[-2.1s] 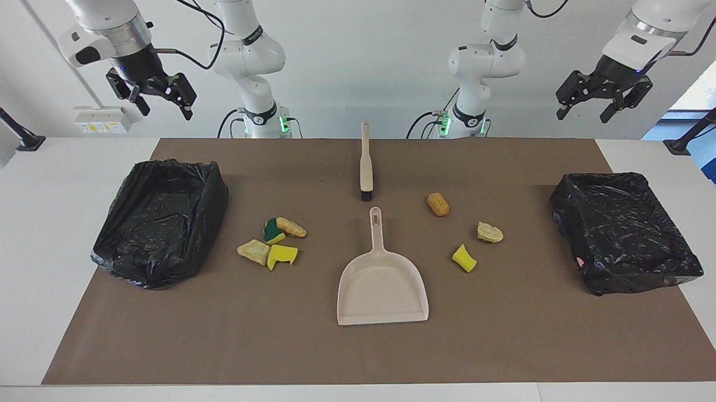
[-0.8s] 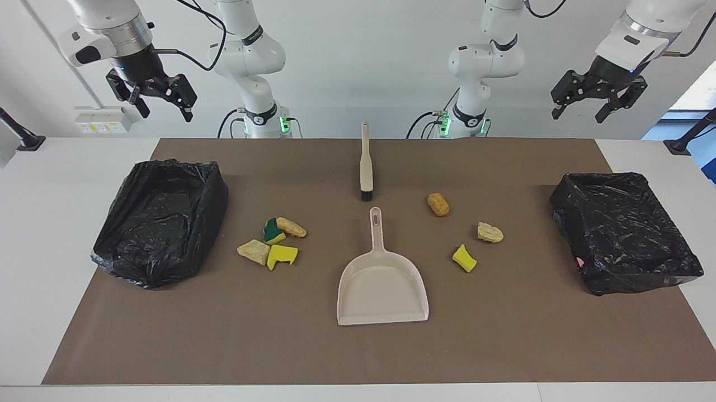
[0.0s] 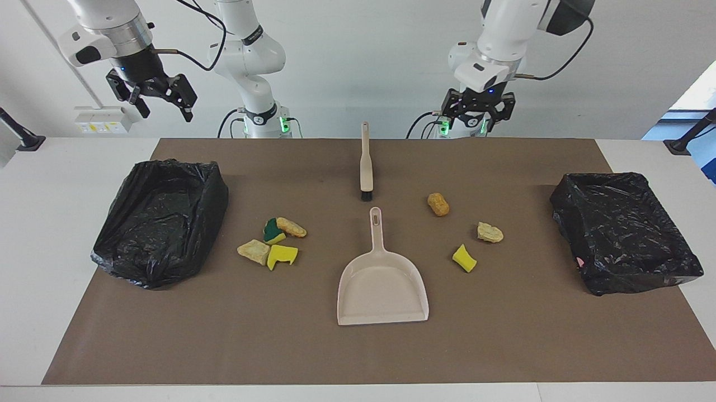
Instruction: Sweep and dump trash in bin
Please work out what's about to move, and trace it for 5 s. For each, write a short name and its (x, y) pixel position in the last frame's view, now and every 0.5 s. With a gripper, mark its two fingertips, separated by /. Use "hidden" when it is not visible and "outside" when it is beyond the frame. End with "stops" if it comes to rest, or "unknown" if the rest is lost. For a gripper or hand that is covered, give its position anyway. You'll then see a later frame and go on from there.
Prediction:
beige dustpan: (381, 281) (381, 281) (381, 281) (381, 281) (381, 281) (381, 281) (381, 281) (378, 281) (359, 280) (342, 270) (344, 239)
beige hand brush: (366, 165) (366, 165) (366, 165) (366, 165) hidden hidden hidden hidden hidden (424, 190) (473, 208)
robot's left gripper: (453, 127)/(489, 129) (402, 139)/(434, 141) (377, 138)/(406, 140) (361, 142)/(388, 144) (358, 142)/(383, 144) (363, 142)/(374, 143) (365, 143)/(372, 143) (366, 143)/(373, 144) (380, 148)/(387, 148) (415, 165)/(422, 165) (458, 177)/(466, 177)
robot's right gripper: (148, 115)/(188, 119) (150, 116)/(190, 120) (183, 154)/(222, 155) (250, 217)/(286, 218) (319, 229)/(352, 232) (352, 238)/(384, 238) (358, 238)/(388, 238) (368, 239)/(379, 239) (358, 243)/(370, 242) (310, 229)/(321, 223) (300, 213)/(308, 205)

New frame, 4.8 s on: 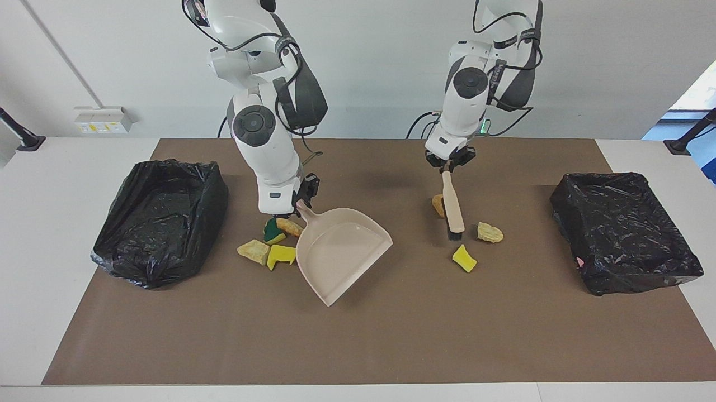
beige dustpan: (337, 247) (356, 226) (366, 217) stops
beige hand brush: (451, 201) (509, 220) (523, 220) (489, 204) (453, 194) (418, 195) (421, 192) (460, 206) (468, 220) (457, 226) (405, 205)
brown oval nugget: (443, 205) (443, 205) (443, 205) (443, 205) (439, 205) (405, 210) (392, 210) (385, 209) (385, 209) (384, 208) (375, 199)
pale bread piece: (490, 232) (490, 232) (490, 232) (472, 229) (446, 230) (422, 241) (422, 238) (422, 236) (422, 236) (416, 233) (367, 212)
small yellow sponge piece: (464, 258) (464, 258) (464, 258) (464, 258) (464, 258) (464, 258) (464, 258) (463, 258) (454, 253) (436, 243) (385, 222)
robot's left gripper: (440, 172)/(448, 171) (500, 188)/(508, 189) (520, 190)/(528, 191) (483, 174)/(491, 174) (440, 164)/(447, 164) (409, 166)/(416, 167) (392, 156)/(399, 157) (464, 175)/(471, 176) (512, 202)/(521, 204) (470, 197)/(478, 201) (410, 173)/(417, 176)
robot's right gripper: (298, 215)/(307, 208) (310, 210)/(316, 201) (322, 205)/(326, 196) (327, 204)/(331, 195) stops

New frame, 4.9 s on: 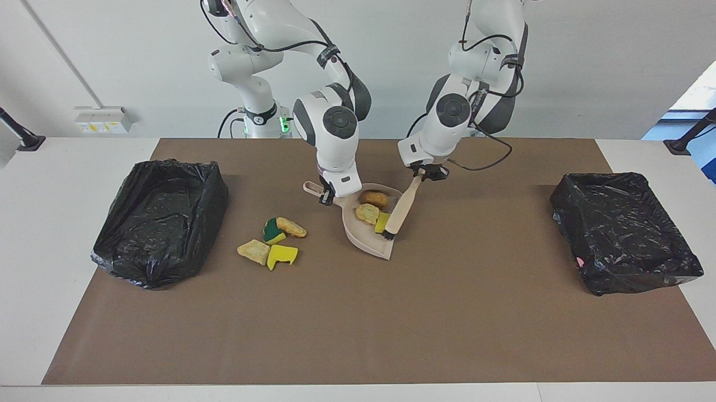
beige dustpan: (370, 214) (370, 214) (352, 217) (313, 218) (212, 200) (136, 182) (109, 175) (99, 173) (93, 158) (180, 174) (273, 200)
beige hand brush: (403, 205) (413, 204) (421, 187) (415, 166) (395, 151) (388, 147) stops
brown oval nugget: (375, 199) (375, 200) (360, 202) (326, 202) (232, 182) (162, 167) (144, 164) (175, 175) (183, 177) hidden (183, 178)
pale bread piece: (368, 213) (362, 209) (345, 210) (307, 209) (209, 190) (137, 172) (128, 177) (152, 203) stops
small yellow sponge piece: (384, 222) (389, 220) (374, 223) (336, 226) (234, 207) (160, 191) (149, 197) (166, 211) stops
robot's left gripper: (417, 177)/(424, 180) (416, 172)/(423, 175) (433, 158)/(441, 160) (410, 140)/(418, 140) (385, 123)/(392, 123) (382, 124)/(388, 124) (380, 127)/(389, 127) (380, 141)/(405, 140) (427, 145)/(459, 146) (496, 129)/(534, 129) (531, 121)/(571, 122)
robot's right gripper: (329, 203)/(333, 194) (329, 203)/(333, 194) (320, 203)/(325, 195) (270, 197)/(277, 188) (167, 173)/(176, 164) (81, 147)/(92, 140) (54, 144)/(64, 136) (42, 142)/(52, 133) (33, 122)/(46, 114) (129, 122)/(144, 118) (260, 146)/(273, 145)

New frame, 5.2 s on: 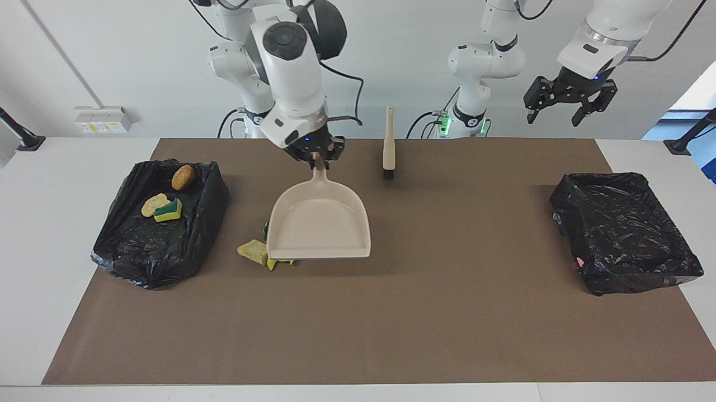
beige dustpan: (319, 217) (399, 241) (399, 247) (398, 250) (398, 250) (398, 250) (398, 250) (398, 250) (399, 250) (400, 251) (405, 252)
beige hand brush: (389, 146) hidden hidden hidden (389, 146) (389, 146) (389, 146) (388, 146) (382, 144) (358, 146) (294, 159)
robot's left gripper: (532, 121)/(574, 122) (532, 120)/(574, 122) (532, 119)/(573, 121) (535, 121)/(576, 123) (505, 164)/(546, 168) (425, 201)/(459, 207) (392, 210)/(423, 216) (378, 215)/(407, 219) (387, 219)/(407, 221) (403, 221)/(405, 222) (422, 215)/(424, 216)
robot's right gripper: (314, 167)/(327, 167) (390, 198)/(401, 198) (389, 210)/(402, 210) (358, 183)/(389, 182) (360, 130)/(390, 129) (371, 117)/(397, 118) (376, 123)/(401, 124) (381, 124)/(397, 125) (386, 125)/(393, 125) (363, 116)/(370, 116) (301, 109)/(309, 109)

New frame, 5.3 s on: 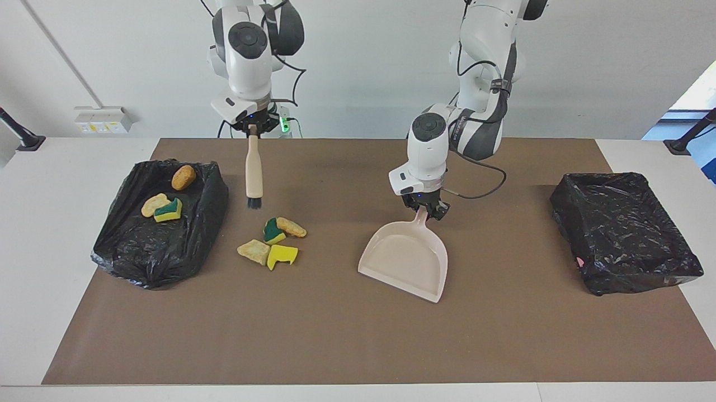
beige dustpan: (407, 254) (406, 256) (400, 250) (402, 240) (408, 226) (404, 218) stops
beige hand brush: (253, 168) (239, 225) (237, 233) (253, 234) (298, 222) (334, 206) (329, 199) (324, 201) (329, 220) (363, 207) (347, 195)
pale bread wedge: (254, 251) (255, 251) (255, 251) (267, 248) (307, 236) (353, 222) (367, 218) (378, 216) stops
green and yellow sponge piece: (273, 231) (273, 231) (273, 231) (279, 227) (311, 215) (358, 205) (388, 212) (410, 217) stops
golden bread crust piece: (291, 227) (291, 227) (291, 227) (295, 224) (324, 216) (366, 209) (381, 208) (393, 208) stops
notched yellow sponge piece: (282, 256) (282, 256) (282, 256) (292, 254) (325, 251) (359, 248) (364, 246) (368, 243) (373, 241) (387, 234) (368, 240)
robot's left gripper: (421, 218)/(427, 220) (412, 216)/(429, 224) (414, 219)/(424, 224) (434, 216)/(441, 224) (438, 205)/(443, 213) stops
robot's right gripper: (249, 136)/(258, 136) (230, 190)/(239, 189) (232, 196)/(241, 196) (239, 203)/(248, 203) (294, 189)/(302, 188) (344, 171)/(352, 170) (364, 159)/(372, 157) (310, 169)/(318, 168) (315, 191)/(323, 188) (352, 175)/(360, 172) (337, 160)/(344, 158)

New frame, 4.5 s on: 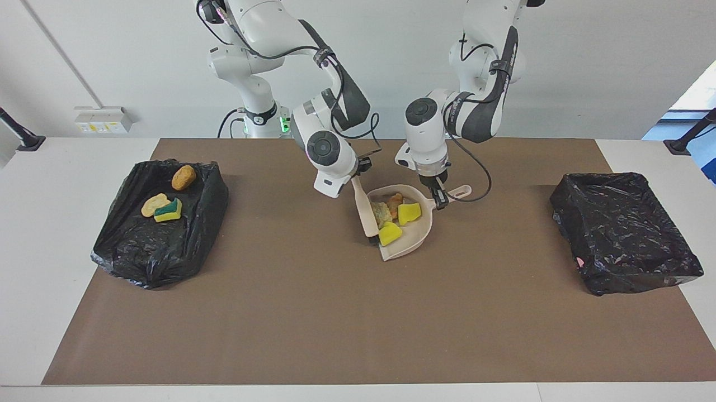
beige dustpan: (403, 217) (405, 219) (404, 220) (403, 222) (403, 221) (404, 220) (404, 220) (405, 220) (409, 219) (433, 217) (499, 207)
beige hand brush: (365, 208) (348, 195) (334, 191) (320, 195) (333, 199) (365, 187) (363, 181) (361, 170) (363, 158) (362, 151) (360, 158)
pale bread wedge: (380, 212) (383, 218) (382, 219) (381, 220) (388, 221) (399, 224) (397, 224) (394, 223) (398, 222) (422, 220) (488, 211)
green and yellow sponge piece: (409, 212) (412, 215) (411, 217) (410, 218) (413, 220) (417, 222) (417, 222) (418, 222) (423, 222) (448, 219) (513, 210)
golden bread crust piece: (395, 205) (397, 209) (396, 210) (394, 210) (398, 211) (405, 209) (405, 209) (407, 210) (412, 209) (435, 207) (498, 197)
notched yellow sponge piece: (389, 233) (369, 241) (352, 232) (341, 226) (357, 221) (382, 217) (382, 213) (382, 206) (387, 203) (408, 202) (469, 192)
robot's left gripper: (436, 201)/(440, 209) (439, 203)/(443, 211) (438, 205)/(442, 213) (437, 206)/(441, 214) (437, 206)/(441, 214) (437, 204)/(441, 212) (437, 204)/(441, 212) (438, 205)/(443, 212) (443, 206)/(447, 214) (466, 202)/(471, 210) (527, 191)/(533, 199)
robot's right gripper: (350, 176)/(358, 173) (340, 162)/(348, 160) (322, 156)/(330, 154) (295, 164)/(304, 163) (326, 167)/(334, 165) (360, 155)/(367, 153) (354, 151)/(361, 149) (350, 140)/(358, 139) (356, 128)/(364, 127) (358, 121)/(366, 121) (356, 133)/(363, 132)

